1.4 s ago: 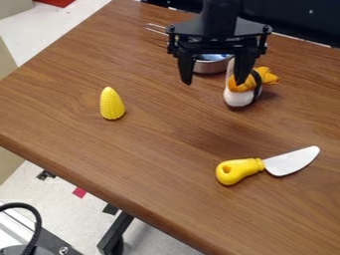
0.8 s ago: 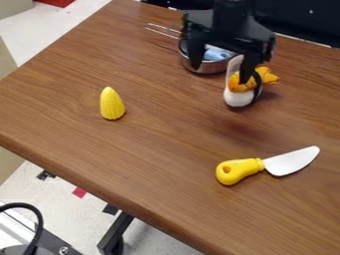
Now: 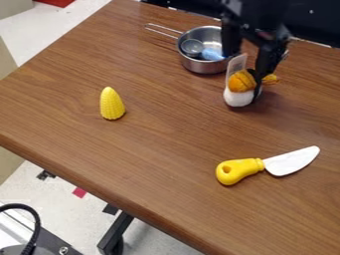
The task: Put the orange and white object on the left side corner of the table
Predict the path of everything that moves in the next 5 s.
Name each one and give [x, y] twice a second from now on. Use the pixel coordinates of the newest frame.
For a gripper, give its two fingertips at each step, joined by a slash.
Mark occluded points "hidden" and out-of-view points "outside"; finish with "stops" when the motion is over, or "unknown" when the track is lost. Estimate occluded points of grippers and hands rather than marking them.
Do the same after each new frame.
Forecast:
orange and white plush sushi: [247, 86] [246, 86] [243, 84] [242, 86] [239, 87] [191, 53] [148, 20] [130, 42] [130, 54] [134, 54] [136, 55]
black robot gripper: [227, 56]/[260, 78] [217, 67]/[248, 91] [222, 84]/[252, 106] [224, 90]/[247, 105] [220, 89]/[245, 105] [172, 55]/[198, 70] [132, 24]/[157, 36] [115, 46]/[138, 58] [113, 56]/[137, 69] [111, 53]/[141, 67] [113, 47]/[145, 59]

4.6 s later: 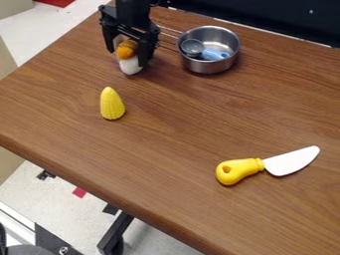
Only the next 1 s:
black robot gripper: [111, 52]/[142, 67] [114, 46]/[146, 57] [118, 13]/[154, 21]

